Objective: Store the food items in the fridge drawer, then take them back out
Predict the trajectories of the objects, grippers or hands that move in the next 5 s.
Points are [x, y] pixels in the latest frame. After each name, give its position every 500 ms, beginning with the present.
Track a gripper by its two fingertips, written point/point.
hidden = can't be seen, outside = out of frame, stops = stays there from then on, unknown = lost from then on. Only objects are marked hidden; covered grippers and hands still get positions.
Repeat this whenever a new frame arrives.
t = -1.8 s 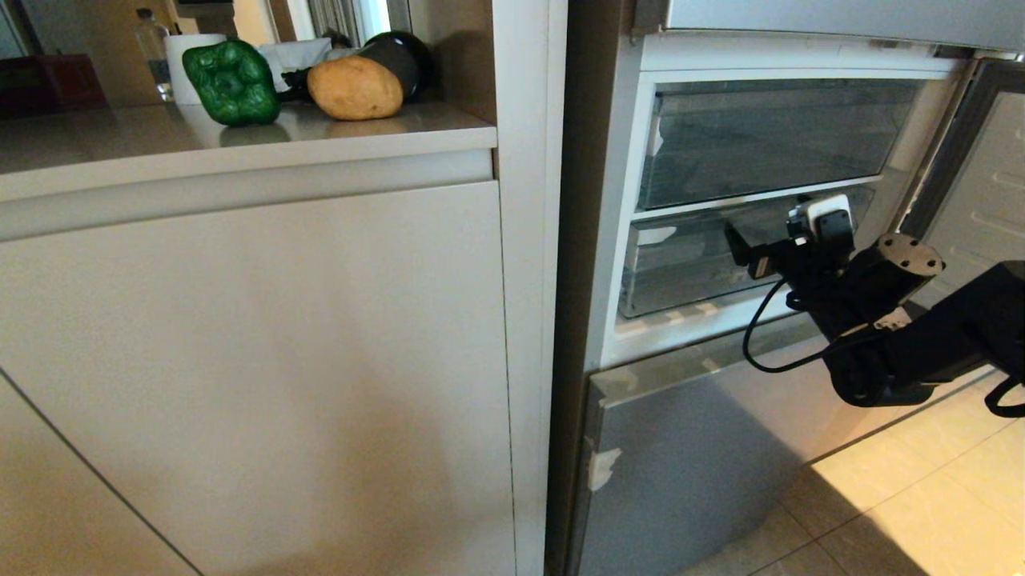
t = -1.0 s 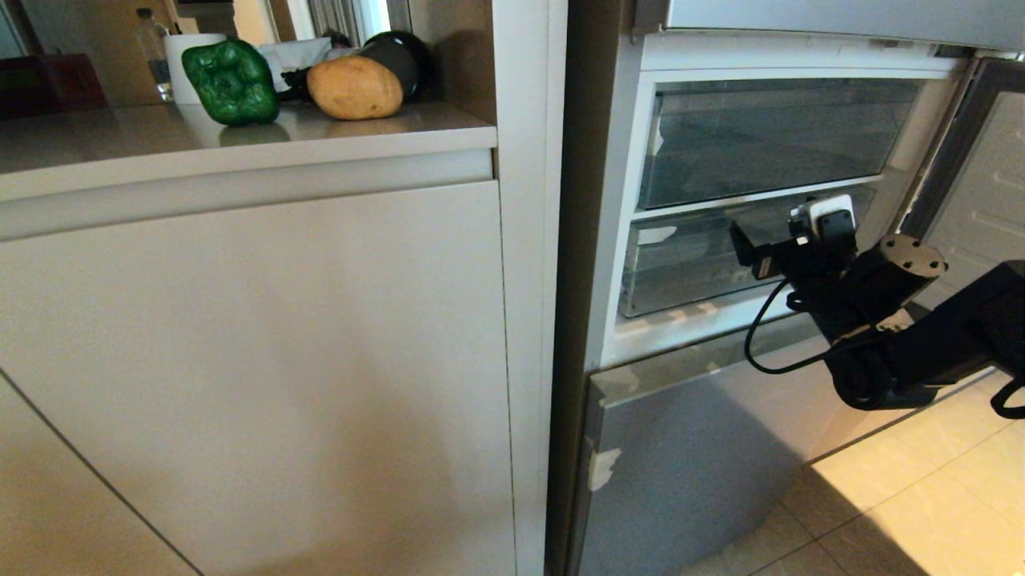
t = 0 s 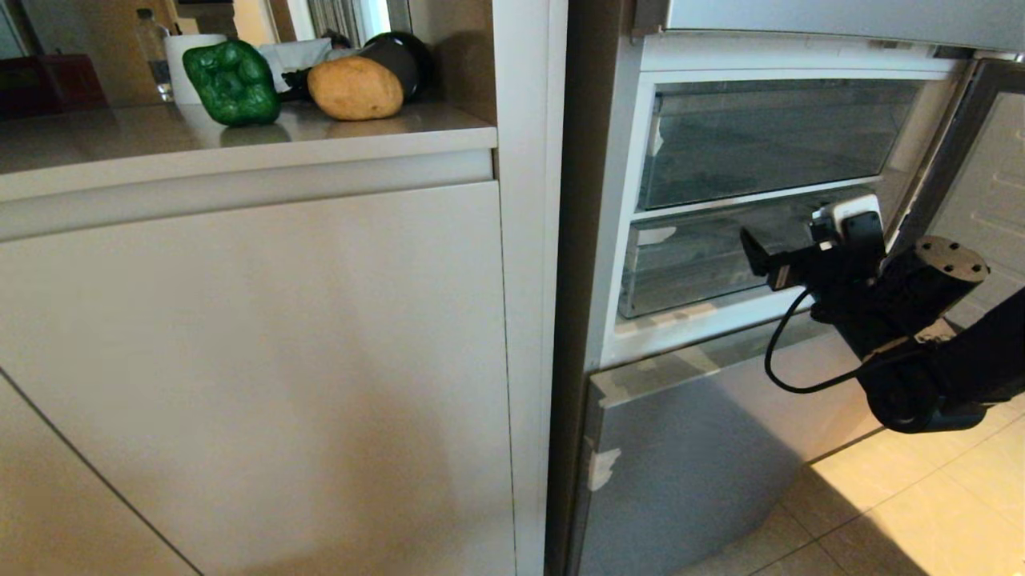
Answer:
black robot gripper: [743, 229]/[823, 205] [698, 240]/[774, 215] [617, 294]/[684, 267] [623, 281]/[690, 259] [630, 268]/[695, 251] [635, 257]/[698, 244] [629, 255]/[691, 243] [626, 253]/[674, 242] [625, 255]/[650, 249] [627, 258]/[641, 255] [634, 268]/[652, 264]

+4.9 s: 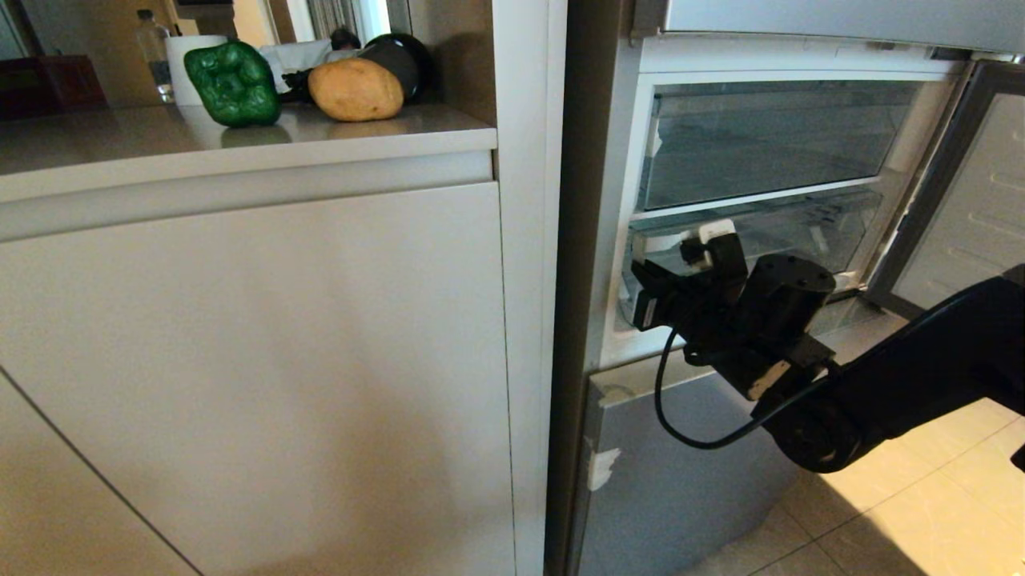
clear plastic fridge drawer: [748, 256] [762, 266] [776, 277] [795, 292] [799, 296] [799, 296] [799, 296] [799, 296] [799, 296] [799, 296] [809, 306]
black robot gripper: [631, 262]/[645, 259] [642, 284]/[672, 278] [654, 306]/[698, 297] [660, 346]/[734, 323] [692, 370]/[775, 343] [742, 359]/[835, 331] [839, 218]/[924, 208] [874, 218]/[899, 215] [818, 224]/[829, 221] [783, 246]/[793, 243] [821, 272]/[829, 267]

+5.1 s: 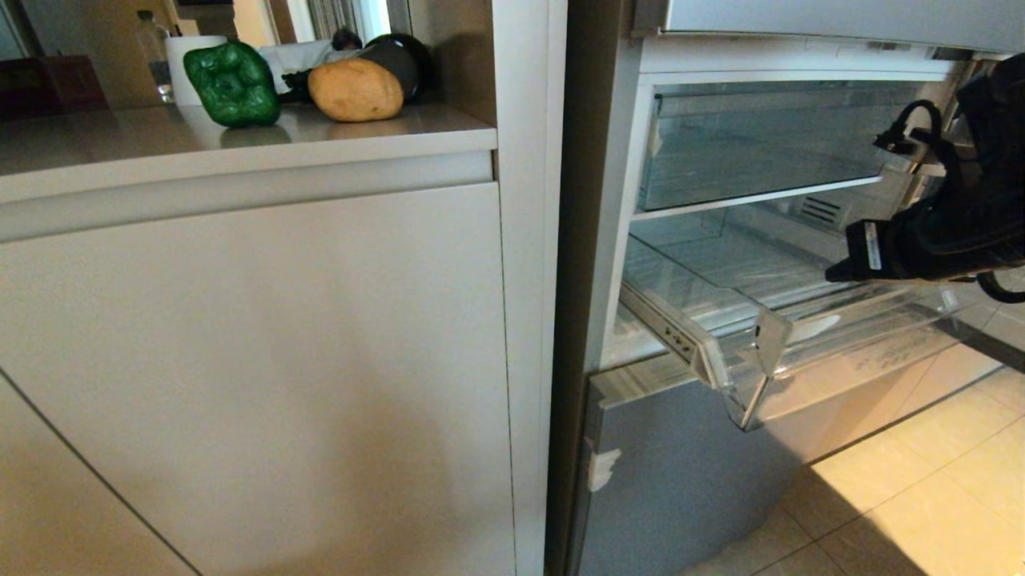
clear plastic fridge drawer: [810, 307] [816, 313] [821, 318] [827, 323] [827, 324] [824, 323] [823, 323] [823, 323] [823, 323] [819, 331] [814, 341]
yellow-brown potato: [356, 90] [356, 90] [356, 90] [356, 90] [356, 90] [356, 90] [356, 90] [356, 90] [356, 90] [359, 104] [363, 124]
green bell pepper: [232, 83] [232, 83] [232, 83] [233, 83] [234, 83] [232, 83] [233, 85] [234, 86] [234, 86] [239, 101] [246, 121]
black robot gripper: [826, 275]/[834, 270] [835, 285]/[843, 280] [844, 295]/[852, 290] [855, 304]/[863, 299] [891, 296]/[899, 292] [982, 294]/[987, 289] outside outside outside outside outside

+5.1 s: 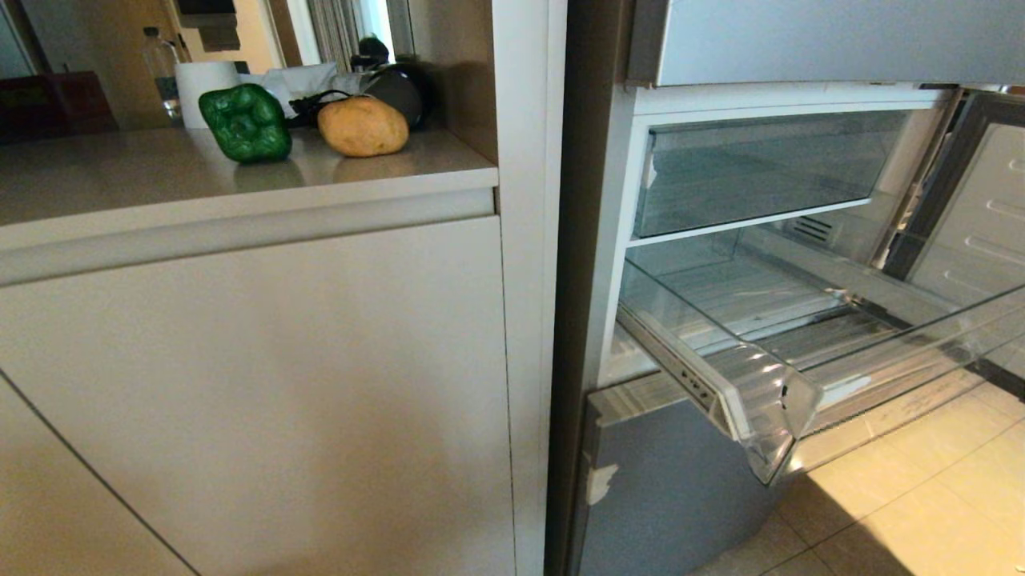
clear plastic fridge drawer: [814, 342] [796, 385] [783, 412] [776, 425] [806, 445] [914, 501] [981, 536] [982, 538] [972, 546] [966, 551] [963, 554]
yellow-brown potato: [364, 126] [378, 194] [388, 237] [391, 257] [424, 259] [551, 254] [656, 256] [658, 256] [653, 275] [652, 287] [650, 291]
green bell pepper: [247, 123] [272, 195] [289, 241] [297, 262] [333, 262] [467, 248] [572, 243] [575, 243] [573, 262] [572, 274] [572, 278]

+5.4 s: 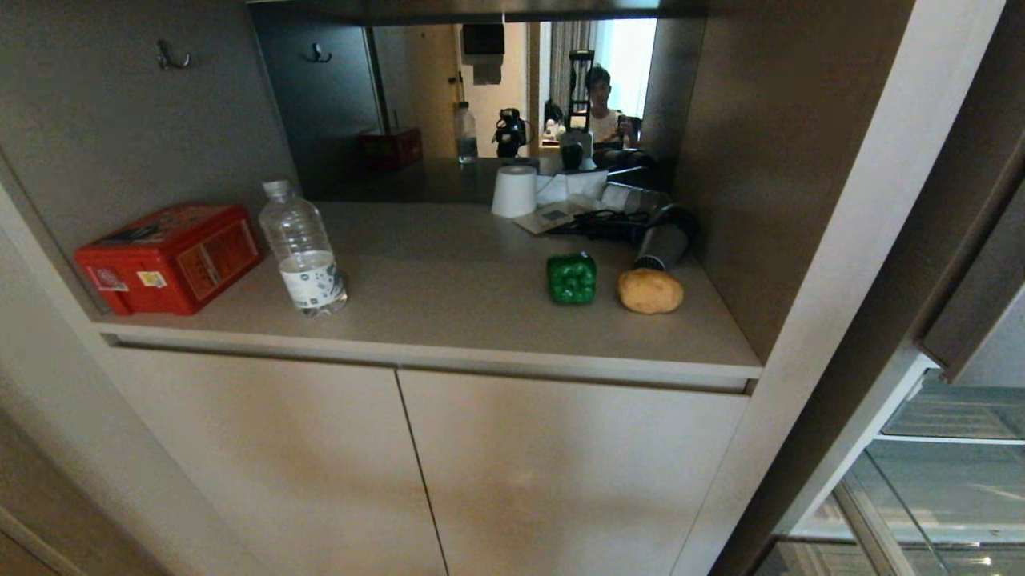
black robot gripper: outside [941, 505]/[953, 501] [748, 358]/[759, 355] [698, 323]/[730, 320] [648, 288]/[701, 284] [612, 270]/[683, 266] [604, 285]/[683, 282] [606, 298]/[677, 294] [616, 299]/[678, 294] [620, 294]/[683, 289] [622, 292]/[687, 286]

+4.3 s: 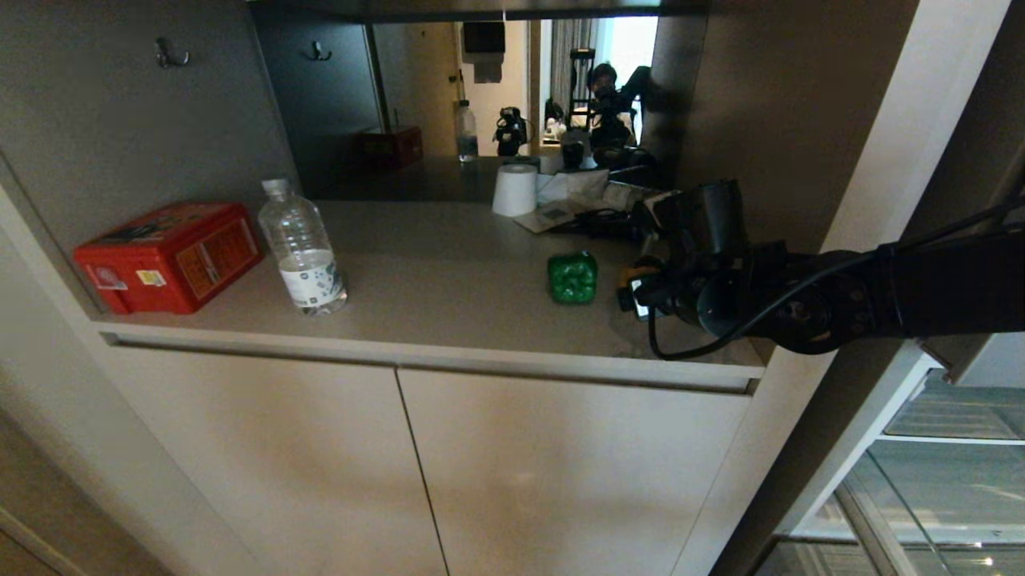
yellow-brown potato: [647, 285] [641, 282] [636, 280] [632, 279] [636, 282] [633, 281] [630, 279] [627, 278] [626, 278] [635, 278] [654, 277]
black robot gripper: [618, 294]/[681, 290] [621, 293]/[685, 287] [624, 291]/[690, 285] [623, 288]/[691, 282] [607, 282]/[677, 278] [595, 290]/[665, 286] [594, 291]/[661, 287] [589, 284]/[657, 281] [589, 285]/[654, 281] [598, 286]/[663, 281] [617, 285]/[682, 280]

